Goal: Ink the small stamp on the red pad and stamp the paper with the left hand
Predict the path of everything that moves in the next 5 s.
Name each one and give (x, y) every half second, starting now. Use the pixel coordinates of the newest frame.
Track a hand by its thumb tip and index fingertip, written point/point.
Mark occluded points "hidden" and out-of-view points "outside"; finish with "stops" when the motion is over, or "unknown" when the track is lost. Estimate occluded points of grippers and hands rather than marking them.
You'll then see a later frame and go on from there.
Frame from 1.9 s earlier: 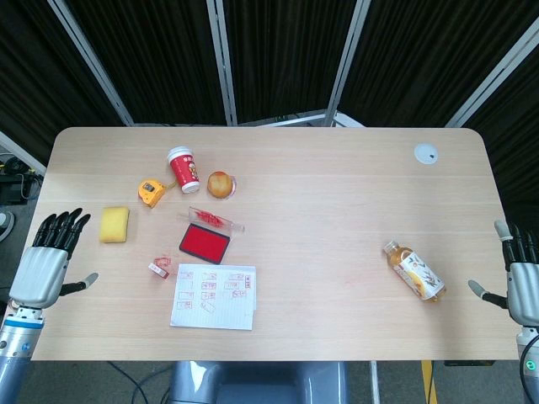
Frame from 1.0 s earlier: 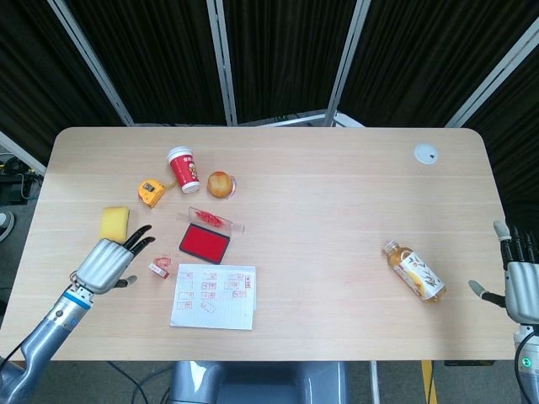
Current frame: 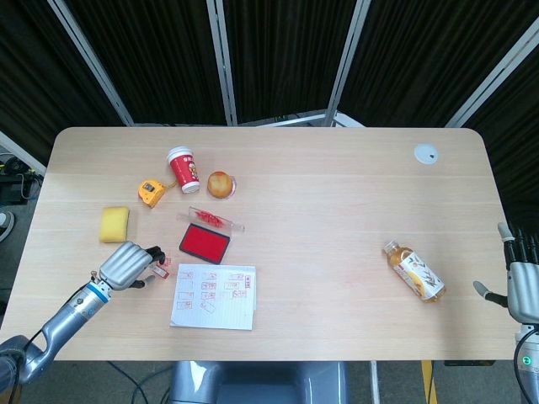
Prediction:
small stamp: (158, 270) (158, 271) (159, 269) (169, 251) (190, 236) (197, 238) (198, 241) (198, 242) (198, 243) (197, 243) (201, 247)
left robot hand: (154, 278)/(163, 262) (155, 275)/(161, 265) (155, 272)/(160, 264) (165, 254)/(169, 245) (188, 240)/(191, 231) (196, 243)/(199, 233) (197, 245)/(200, 236) (198, 246)/(200, 237) (198, 247)/(200, 238) (197, 247)/(200, 238) (202, 251)/(204, 242)

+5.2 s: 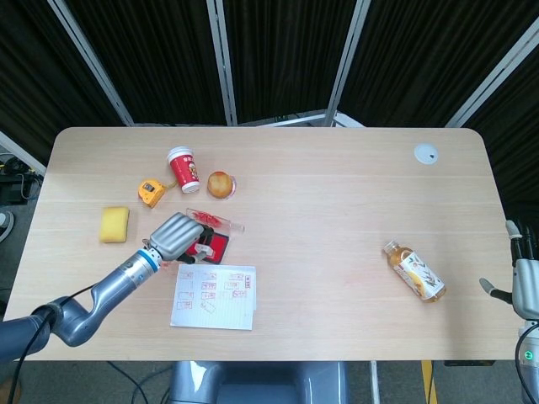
small stamp: (205, 250) (215, 286) (221, 303) (224, 304) (227, 305) (227, 306) (227, 306) (227, 306) (227, 306) (226, 306) (223, 300)
left robot hand: (205, 254)/(206, 245) (214, 290)/(219, 281) (221, 307)/(226, 298) (224, 309)/(229, 300) (227, 309)/(232, 300) (227, 311)/(232, 302) (227, 311)/(232, 302) (227, 311)/(232, 302) (226, 311)/(231, 302) (226, 311)/(230, 302) (222, 305)/(226, 296)

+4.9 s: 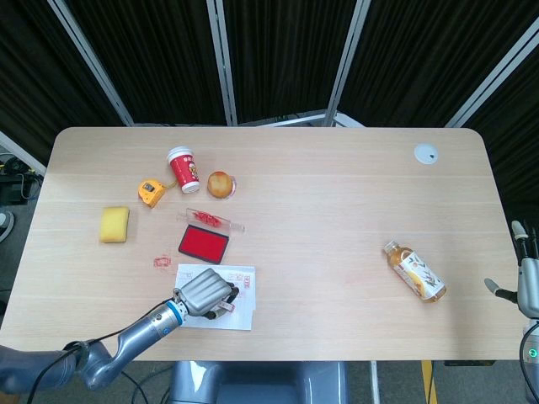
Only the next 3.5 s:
small stamp: (226, 306) (212, 280) (180, 258) (167, 258) (165, 261) stops
left robot hand: (225, 310)/(229, 301) (211, 284)/(214, 275) (178, 263)/(180, 253) (165, 262)/(166, 253) (162, 264)/(164, 255) (161, 265)/(163, 255) (160, 269)/(166, 252) (151, 267)/(162, 232)

